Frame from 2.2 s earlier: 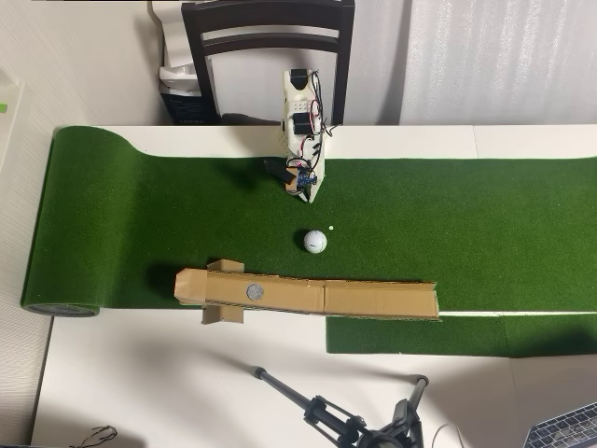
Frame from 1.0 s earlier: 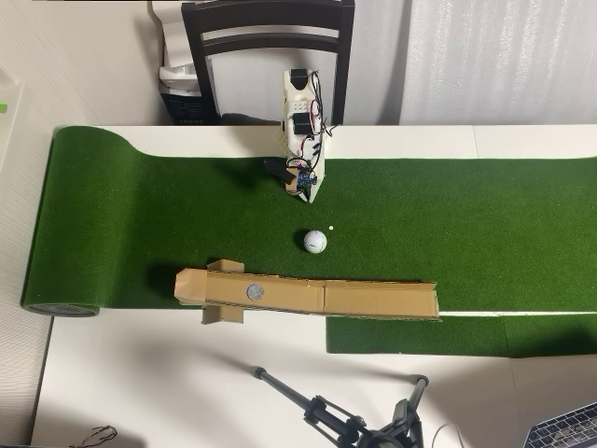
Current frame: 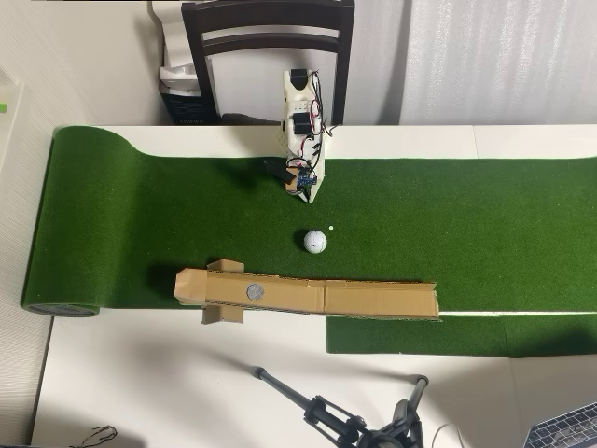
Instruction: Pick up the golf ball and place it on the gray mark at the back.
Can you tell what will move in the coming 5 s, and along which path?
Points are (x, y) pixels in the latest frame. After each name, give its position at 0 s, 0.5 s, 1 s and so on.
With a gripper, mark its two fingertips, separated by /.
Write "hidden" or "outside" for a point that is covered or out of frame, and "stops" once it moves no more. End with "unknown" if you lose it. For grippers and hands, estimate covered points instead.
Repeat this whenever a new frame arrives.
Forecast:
gripper: (310, 202)/(310, 202) (310, 202)/(310, 202) (310, 202)/(310, 202) (311, 202)/(310, 202) (313, 198)/(281, 197) (315, 193)/(278, 193) (326, 202)/(288, 204) (333, 208)/(296, 207) (336, 226)/(298, 223) (335, 244)/(297, 240) (333, 252)/(296, 248)

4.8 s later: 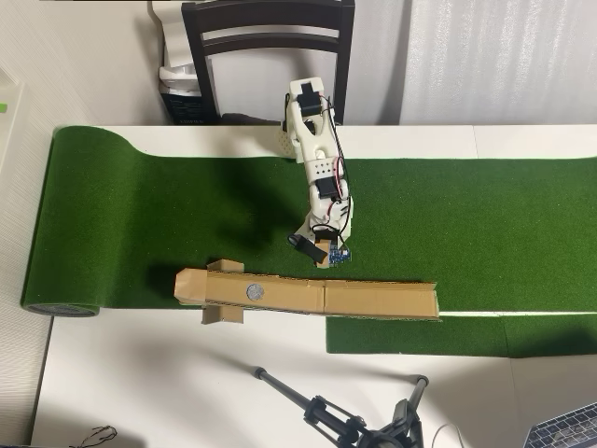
white golf ball: hidden (315, 242) (315, 242) (315, 242) (315, 242) (315, 242) (308, 253) (297, 272) (285, 293) (283, 300) (281, 300)
gripper: (334, 251)/(296, 248) (335, 250)/(299, 248) (336, 248)/(299, 247) (332, 244)/(297, 242) (329, 249)/(298, 247) (329, 250)/(306, 248) (330, 253)/(309, 251) (333, 283)/(309, 285) (297, 302)/(272, 304) (295, 312)/(271, 315) (296, 305)/(273, 310)

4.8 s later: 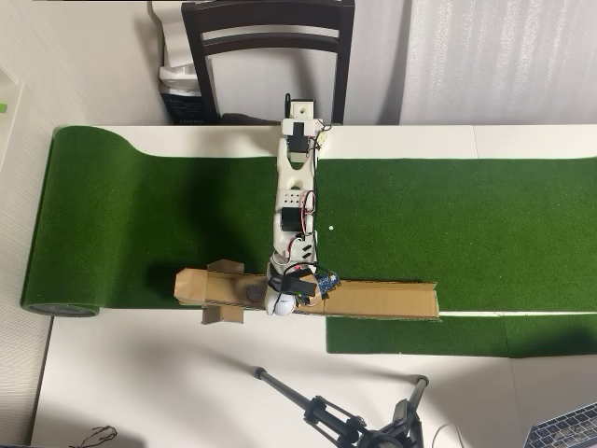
white golf ball: (284, 302) (277, 296) (271, 290) (270, 292) (268, 293) (268, 295) (300, 298) (380, 304) (460, 309) (532, 303) (595, 287)
gripper: (296, 310)/(272, 315) (286, 301)/(264, 306) (283, 295)/(260, 301) (283, 295)/(262, 301) (281, 295)/(259, 300) (281, 295)/(256, 301) (281, 293)/(240, 303) (284, 277)/(239, 286) (298, 223)/(248, 227) (302, 190)/(256, 191) (302, 204)/(260, 203)

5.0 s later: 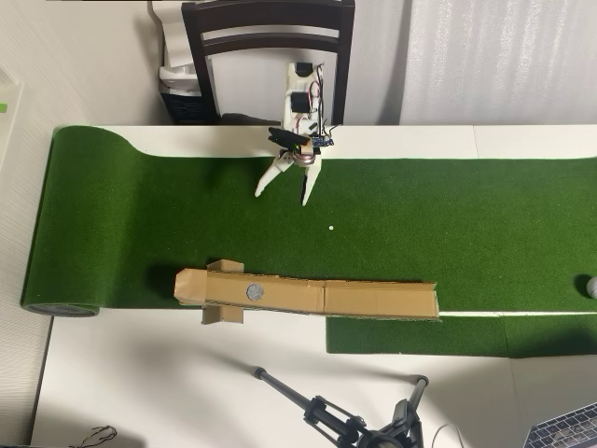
gripper: (302, 204)/(260, 203) (301, 220)/(262, 219) (307, 214)/(270, 215) (317, 205)/(313, 205) (315, 202)/(315, 202) (309, 203)/(309, 203) stops

